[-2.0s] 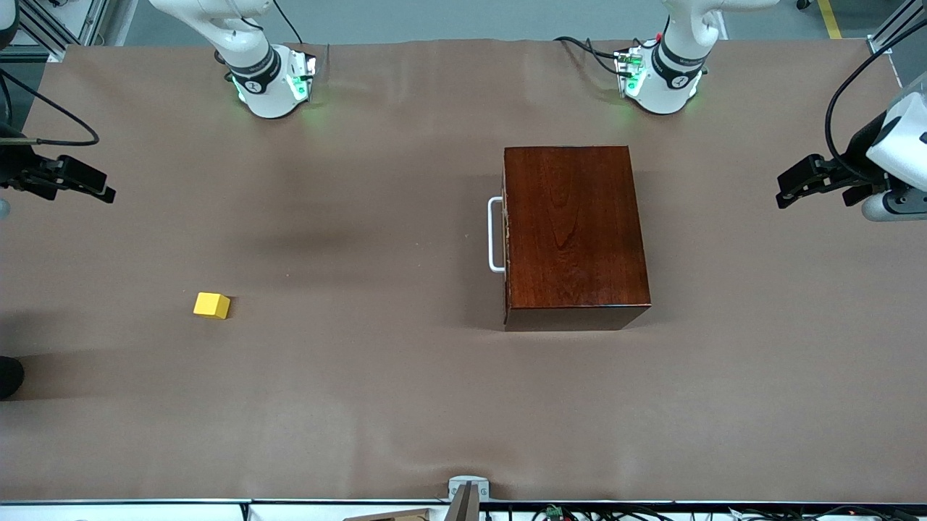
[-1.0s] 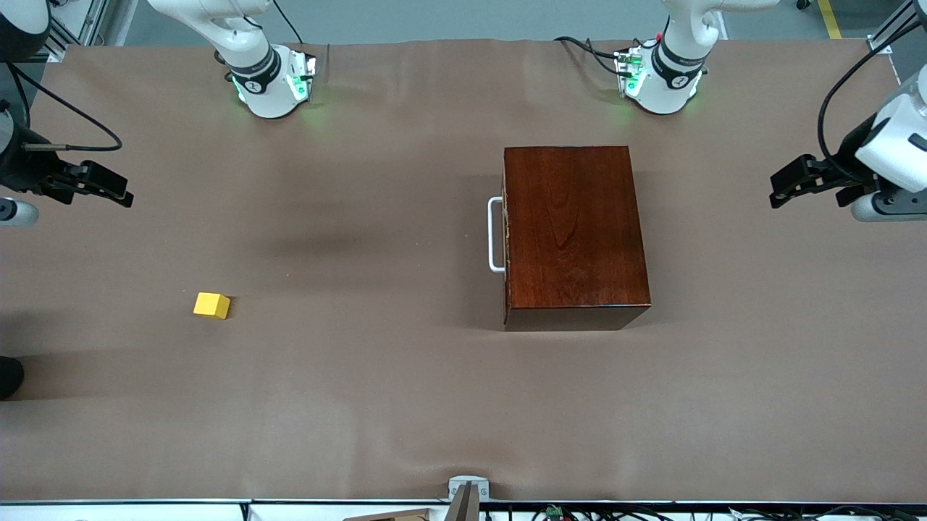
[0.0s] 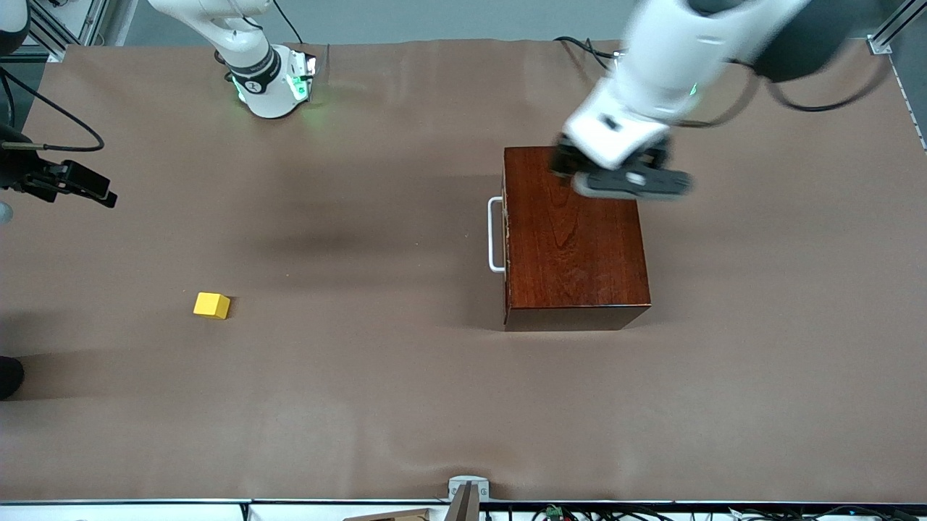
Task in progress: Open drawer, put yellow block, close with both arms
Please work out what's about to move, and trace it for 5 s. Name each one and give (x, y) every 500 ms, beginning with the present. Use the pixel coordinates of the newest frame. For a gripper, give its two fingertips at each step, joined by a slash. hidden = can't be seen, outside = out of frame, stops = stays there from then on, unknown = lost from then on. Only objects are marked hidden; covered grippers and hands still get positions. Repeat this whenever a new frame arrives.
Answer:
wooden drawer with white handle: (559, 236) (559, 236) (559, 236) (559, 236) (559, 236) (557, 236) (552, 236) (547, 236) (536, 236) (528, 236) (527, 236)
robot's left gripper: (565, 183)/(623, 185) (445, 162)/(496, 165) (440, 193)/(485, 194) (451, 217)/(493, 216) (455, 223)/(495, 222) (455, 228)/(494, 227) (449, 234)/(489, 232) (437, 244)/(478, 242) (427, 247)/(468, 245) (418, 243)/(459, 241) (418, 243)/(459, 241)
robot's right gripper: (58, 197)/(113, 202) (59, 198)/(114, 203) (58, 198)/(113, 203) (58, 198)/(113, 203) (47, 196)/(102, 202) (57, 205)/(110, 210) (82, 223)/(133, 228) (121, 273)/(167, 277) (164, 296)/(203, 300) (185, 299)/(222, 303) (196, 301)/(224, 304)

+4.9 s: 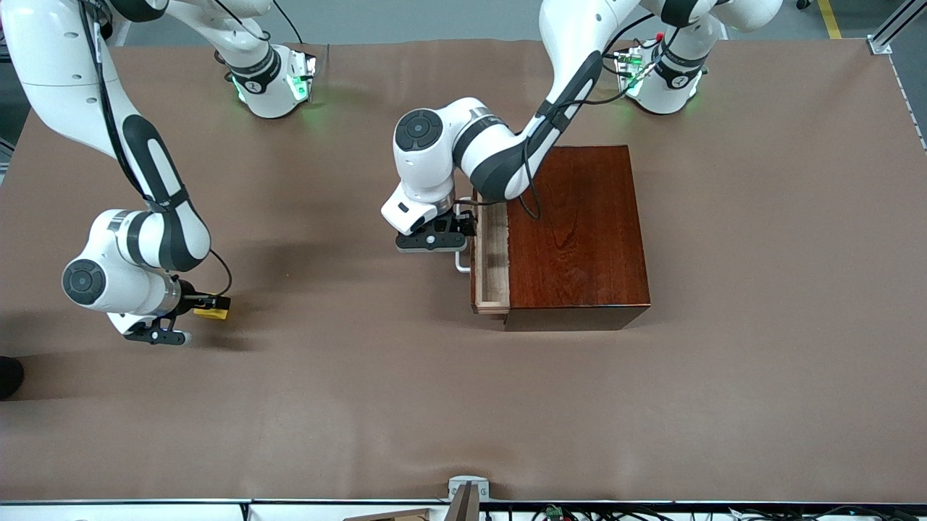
yellow block: (211, 307) (207, 313) (191, 315) (203, 310) (219, 306) (227, 305) (229, 305) (230, 305) (234, 304) (251, 298) (297, 286)
wooden drawer with white handle: (527, 236) (525, 236) (522, 236) (510, 236) (502, 236) (497, 236) stops
robot's left gripper: (418, 243)/(459, 241) (418, 240)/(458, 240) (417, 235)/(457, 238) (402, 228)/(442, 232) (394, 228)/(435, 231) (387, 227)/(428, 231) (386, 227)/(427, 231) (380, 226)/(421, 228) (389, 213)/(434, 213) (514, 204)/(567, 197) (670, 209)/(727, 210)
robot's right gripper: (191, 301)/(225, 304) (201, 303)/(222, 305) (180, 314)/(204, 312) (186, 307)/(213, 302) (210, 306)/(237, 297) (215, 307)/(239, 292) (216, 308)/(240, 292) (217, 308)/(240, 291) (219, 307)/(242, 289) (230, 305)/(249, 283) (284, 295)/(299, 269)

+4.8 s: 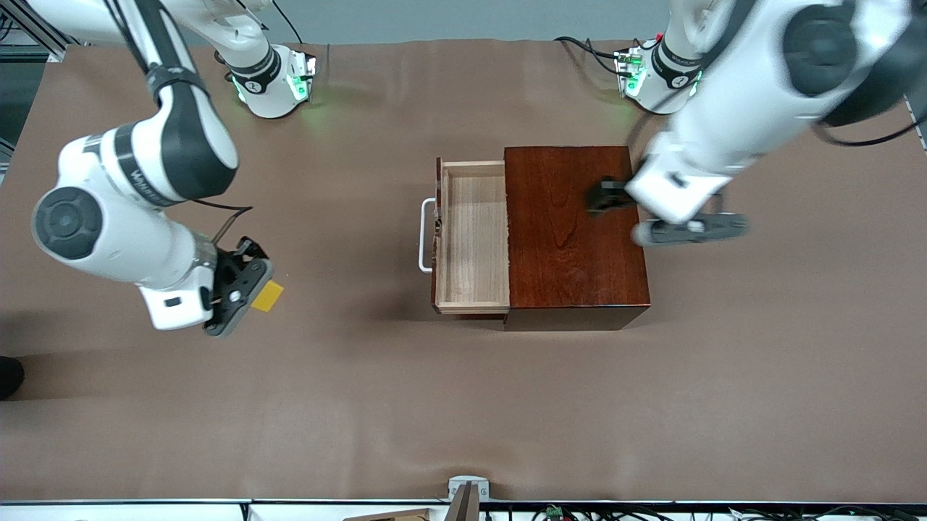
yellow block: (264, 294) (331, 278) (399, 261) (462, 246) (470, 244) (477, 243) stops
robot's left gripper: (594, 213)/(649, 209) (731, 204)/(792, 208) (780, 197)/(844, 202) (778, 198)/(841, 201) (782, 200)/(844, 200) (782, 200)/(844, 200) (776, 199)/(839, 200) (763, 199)/(824, 199) (732, 193)/(793, 198) (605, 153)/(661, 173) (516, 132)/(562, 163)
robot's right gripper: (248, 301)/(266, 276) (340, 284)/(351, 257) (409, 267)/(415, 240) (456, 258)/(456, 232) (473, 255)/(471, 231) (476, 252)/(473, 229) (477, 261)/(471, 223) (454, 262)/(453, 219) (339, 291)/(357, 242) (276, 301)/(305, 254) (192, 316)/(232, 271)

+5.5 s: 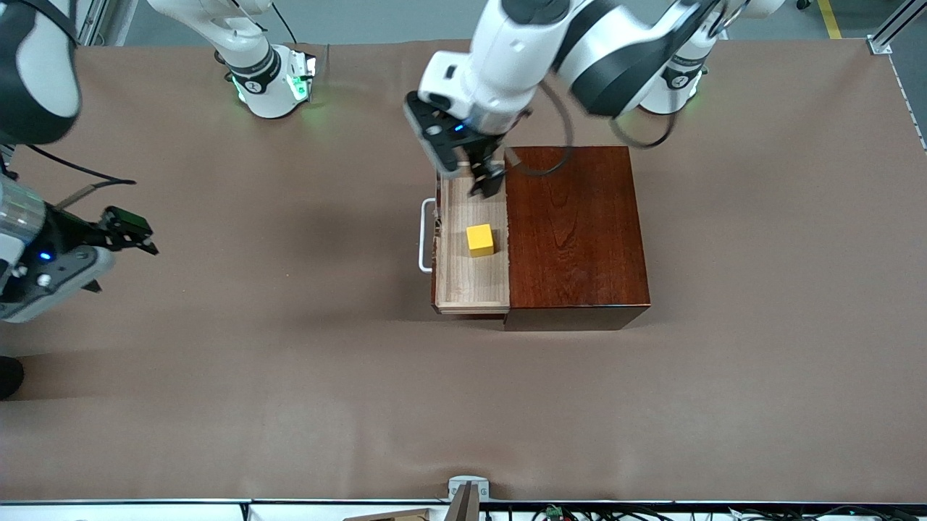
wooden drawer with white handle: (490, 236) (490, 236) (490, 236) (491, 236) (504, 236) (529, 236) (553, 236) stops
robot's left gripper: (447, 149)/(472, 192) (407, 182)/(412, 224) (412, 208)/(414, 248) (421, 219)/(424, 258) (433, 223)/(432, 260) (462, 220)/(465, 259) (489, 217)/(494, 257) (497, 217)/(502, 256) (487, 222)/(494, 261) (469, 220)/(501, 250) (586, 213)/(644, 230)
robot's right gripper: (102, 285)/(154, 251) (86, 229)/(144, 215) (59, 194)/(119, 189) (65, 187)/(123, 189) (55, 184)/(112, 191) (49, 184)/(108, 190) (44, 183)/(102, 190) (42, 183)/(101, 190) (59, 186)/(118, 191) (68, 189)/(127, 193) (71, 196)/(129, 201)

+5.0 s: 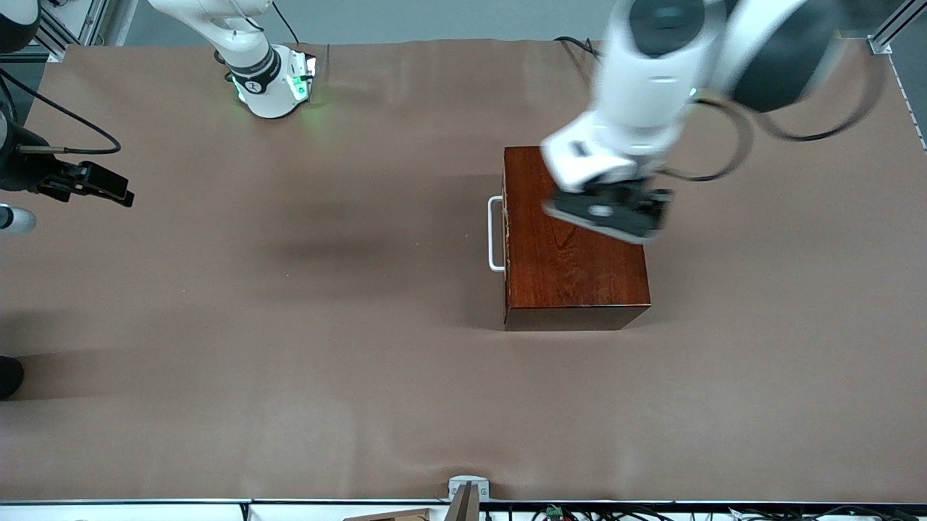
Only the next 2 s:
robot's left gripper: (575, 212)/(632, 231) (721, 214)/(789, 217) (781, 196)/(845, 190) (797, 182)/(860, 182) (793, 186)/(854, 184)

